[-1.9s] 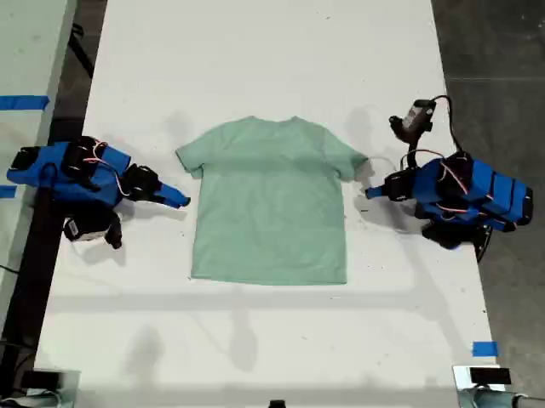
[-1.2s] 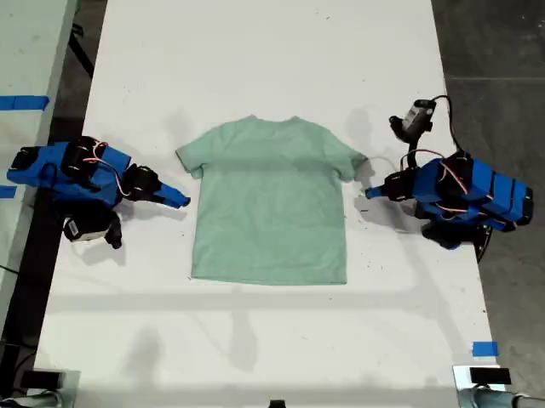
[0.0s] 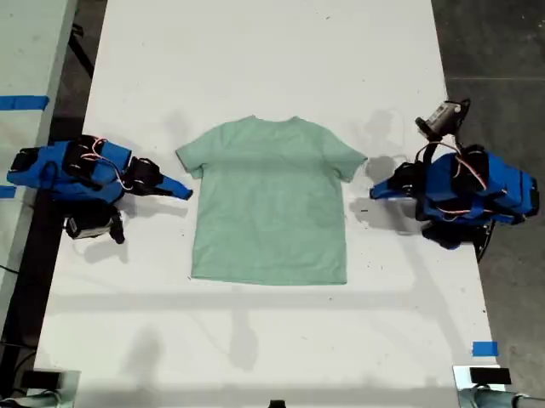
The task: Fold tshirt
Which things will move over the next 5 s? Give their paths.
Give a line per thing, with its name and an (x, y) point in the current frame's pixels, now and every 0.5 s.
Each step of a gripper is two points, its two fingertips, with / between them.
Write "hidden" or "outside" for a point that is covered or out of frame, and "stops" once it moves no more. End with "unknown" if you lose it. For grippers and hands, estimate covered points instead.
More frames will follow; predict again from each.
green t-shirt: (270, 199) (270, 199) (270, 199) (270, 199) (272, 198) (287, 193) (292, 191) (286, 193) (281, 194) stops
robot's left gripper: (187, 194)/(187, 194) (161, 145)/(161, 145) (168, 116)/(171, 116) (172, 118)/(189, 119) (173, 121)/(190, 123) (172, 125)/(190, 128) (172, 126)/(189, 128) (173, 126)/(190, 128) (173, 126)/(190, 128) (177, 128)/(193, 130) (202, 125)/(221, 129)
robot's right gripper: (376, 195)/(374, 194) (386, 160)/(381, 160) (376, 137)/(362, 140) (371, 142)/(348, 151) (371, 156)/(349, 164) (371, 153)/(370, 154) (362, 147)/(361, 148) (313, 149)/(312, 149) (317, 158)/(298, 168) (350, 123)/(334, 129) (352, 126)/(338, 132)

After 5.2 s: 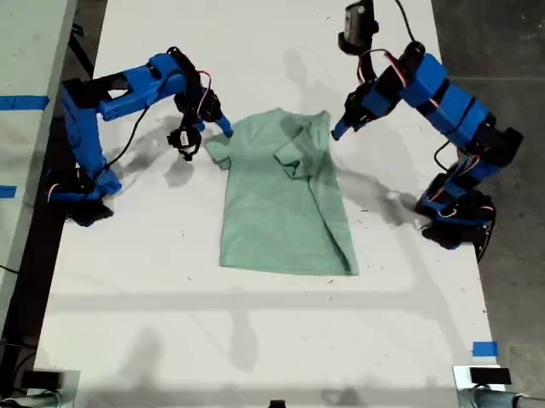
green t-shirt: (281, 194) (278, 192) (256, 178) (248, 173) (250, 174) stops
robot's left gripper: (205, 127)/(223, 131) (211, 136)/(219, 138) (196, 127)/(196, 127) (191, 119)/(191, 119) (229, 105)/(229, 105) (249, 115)/(268, 118) (231, 124)/(252, 127) (208, 191)/(230, 193) (186, 196)/(207, 195) (190, 199)/(210, 198) (190, 199)/(210, 198)
robot's right gripper: (354, 125)/(341, 130) (357, 126)/(346, 130) (363, 129)/(353, 134) (366, 132)/(357, 136) (366, 133)/(357, 137) (366, 135)/(357, 139) (358, 151)/(349, 156) (349, 180)/(342, 184) (334, 195)/(313, 205) (333, 204)/(306, 216) (330, 218)/(308, 228)

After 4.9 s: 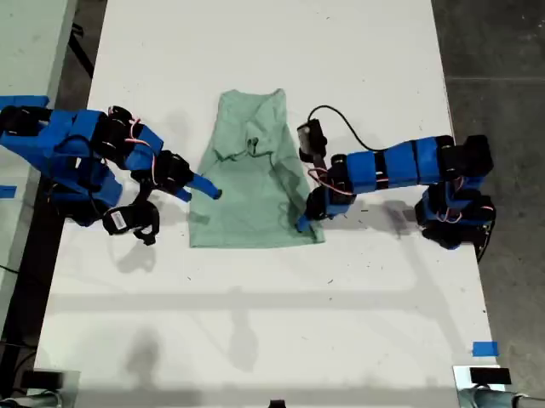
green t-shirt: (253, 174) (253, 174) (253, 174) (252, 174) (251, 174) (250, 174) (250, 174) (250, 174) (249, 174) (246, 175) (240, 176)
robot's left gripper: (190, 199)/(210, 198) (189, 200)/(210, 198) (190, 200)/(211, 198) (192, 202)/(211, 200) (191, 203)/(211, 201) (174, 210)/(196, 212) (167, 209)/(189, 213) (185, 221)/(206, 224) (185, 224)/(205, 227) (182, 223)/(195, 224) (185, 223)/(186, 223)
robot's right gripper: (331, 215)/(308, 226) (328, 219)/(325, 220) (314, 217)/(314, 217) (290, 223)/(289, 224) (293, 208)/(274, 214) (308, 196)/(291, 202) (308, 195)/(292, 201) stops

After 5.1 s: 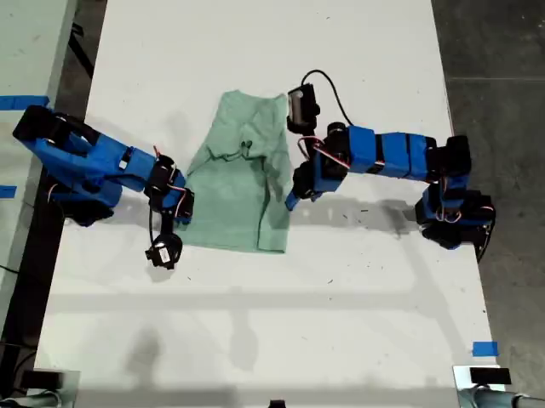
robot's left gripper: (182, 222)/(183, 222) (170, 208)/(171, 208) (208, 219)/(209, 219) (214, 221)/(237, 229) (195, 198)/(220, 200) (193, 214)/(214, 212) (185, 232)/(206, 231) (183, 237)/(203, 237) (185, 239)/(202, 241) (195, 237)/(205, 241) (199, 239)/(200, 239)
robot's right gripper: (311, 197)/(295, 203) (312, 197)/(296, 203) (312, 198)/(296, 204) (313, 198)/(296, 205) (313, 204)/(291, 211) (301, 226)/(275, 231) (289, 238)/(263, 242) (280, 242)/(255, 246) (280, 246)/(257, 250) (275, 246)/(263, 249) (273, 246)/(272, 246)

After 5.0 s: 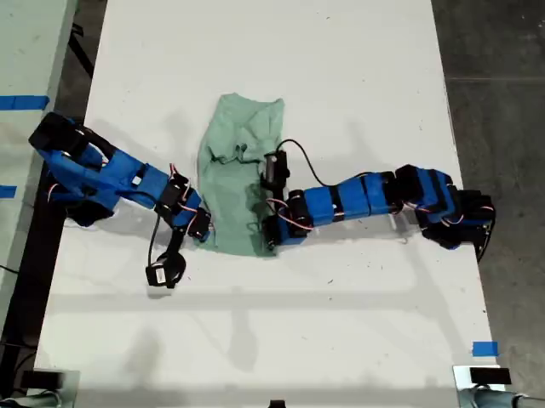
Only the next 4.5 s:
green t-shirt: (239, 176) (231, 203) (229, 214) (232, 190) (233, 178) stops
robot's left gripper: (199, 239)/(200, 239) (199, 276)/(200, 276) (197, 287)/(198, 288) (212, 217)/(212, 217) (208, 162)/(208, 162) (186, 123)/(208, 109) (174, 125)/(187, 114) (186, 162)/(186, 162) (185, 181)/(185, 181) (183, 196)/(188, 192)
robot's right gripper: (273, 246)/(272, 246) (280, 275)/(279, 275) (277, 269)/(276, 270) (252, 211)/(252, 211) (248, 168)/(247, 168) (259, 134)/(238, 135) (307, 136)/(289, 135) (363, 188)/(362, 188) (373, 210)/(373, 210) (371, 208)/(370, 208)

